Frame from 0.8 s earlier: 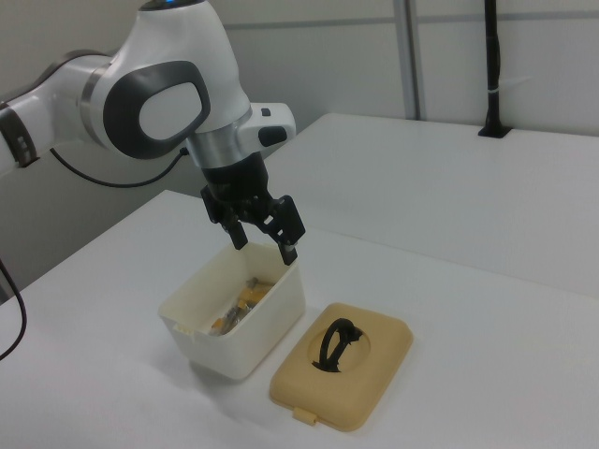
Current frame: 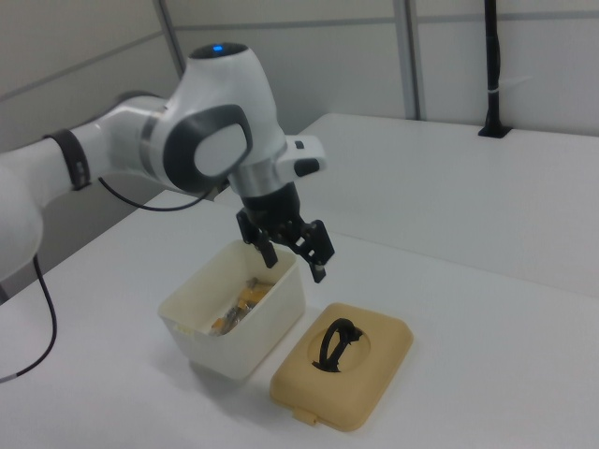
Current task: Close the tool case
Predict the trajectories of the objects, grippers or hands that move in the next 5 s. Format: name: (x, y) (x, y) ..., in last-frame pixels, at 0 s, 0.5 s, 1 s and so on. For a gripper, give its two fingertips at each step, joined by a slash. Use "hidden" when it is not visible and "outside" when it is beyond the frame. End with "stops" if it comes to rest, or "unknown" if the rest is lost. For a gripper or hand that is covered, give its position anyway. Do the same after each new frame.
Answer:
tan lid with black handle: (342, 366) (342, 366) (341, 366) (336, 364) (334, 352) (335, 325) (336, 297) (294, 291) (253, 284) (229, 280) (228, 282)
gripper: (319, 278)/(275, 265) (347, 306)/(305, 293) (350, 334)/(311, 322) (336, 333)/(319, 328) (332, 331)/(327, 329) (358, 293)/(353, 292) (331, 263)/(326, 261) (255, 251)/(251, 249) (217, 244)/(213, 242) (224, 250)/(221, 249) (225, 253)/(222, 252)

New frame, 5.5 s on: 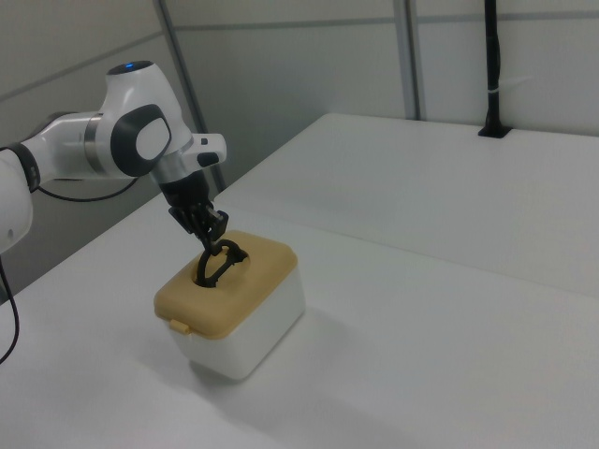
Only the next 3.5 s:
gripper: (218, 252)/(215, 251) (218, 253)/(200, 248) (233, 232)/(201, 221) (251, 226)/(217, 211) (258, 250)/(221, 233) (262, 259)/(226, 239) stops

